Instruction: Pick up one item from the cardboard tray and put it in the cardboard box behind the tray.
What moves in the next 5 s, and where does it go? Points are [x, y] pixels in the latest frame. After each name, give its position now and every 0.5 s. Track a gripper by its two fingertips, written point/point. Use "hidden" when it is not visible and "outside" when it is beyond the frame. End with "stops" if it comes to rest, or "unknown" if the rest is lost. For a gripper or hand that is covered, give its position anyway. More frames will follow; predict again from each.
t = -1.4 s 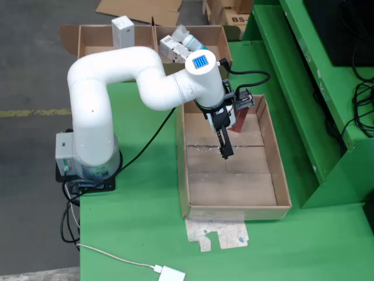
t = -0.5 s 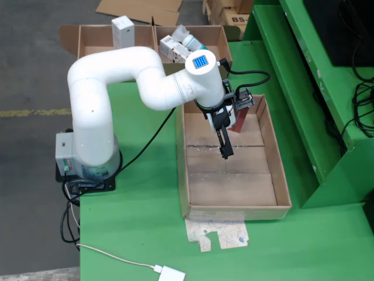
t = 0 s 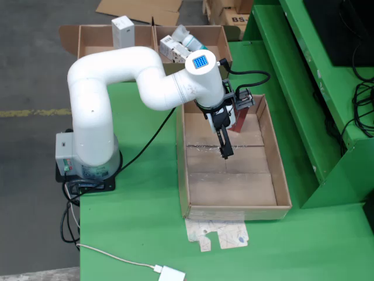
black two-finger gripper: [226, 158]/[220, 135] [226, 158]/[221, 135] [227, 158]/[221, 135] [226, 156]/[220, 133] [224, 145]/[218, 123] [220, 136]/[216, 115] [218, 127]/[215, 106] [226, 117]/[221, 97] [233, 108]/[228, 88] [244, 98]/[237, 82] [258, 89]/[248, 77]

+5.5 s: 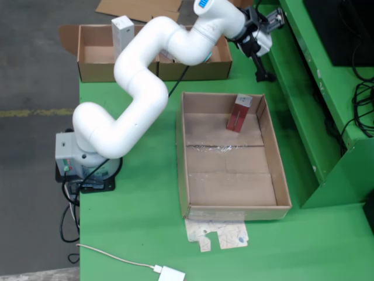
black two-finger gripper: [271, 80]/[259, 71] [265, 95]/[255, 81] [252, 106]/[245, 87] [242, 115]/[239, 95] [237, 120]/[236, 99] [237, 121]/[237, 100] [240, 120]/[239, 99] stops

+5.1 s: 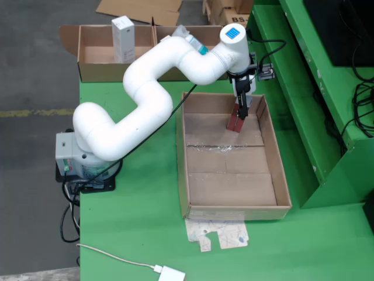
red and white carton: [240, 113] [241, 111] [241, 110] [241, 110] [241, 110] [240, 109] [242, 102] [247, 89] [255, 69] [254, 49] [219, 28]
black two-finger gripper: [242, 119]/[240, 98] [242, 114]/[241, 100] [243, 112]/[241, 101] [243, 112]/[241, 101] [243, 112]/[241, 101] [242, 111]/[240, 100] [244, 104]/[242, 92] [249, 90]/[246, 78] [258, 68]/[252, 56] [264, 50]/[258, 39] outside

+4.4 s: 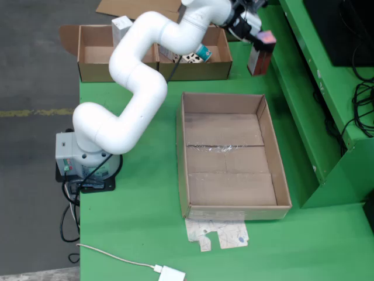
red and white carton: [261, 53] [226, 32] [192, 10] [173, 15] [172, 40] [177, 47] [189, 41] [183, 30] [183, 30] [183, 30] [193, 32]
black two-finger gripper: [264, 50]/[258, 39] outside outside outside [186, 29]/[174, 23] [193, 38]/[182, 32] [203, 27]/[192, 23] [197, 15]/[186, 12] stops

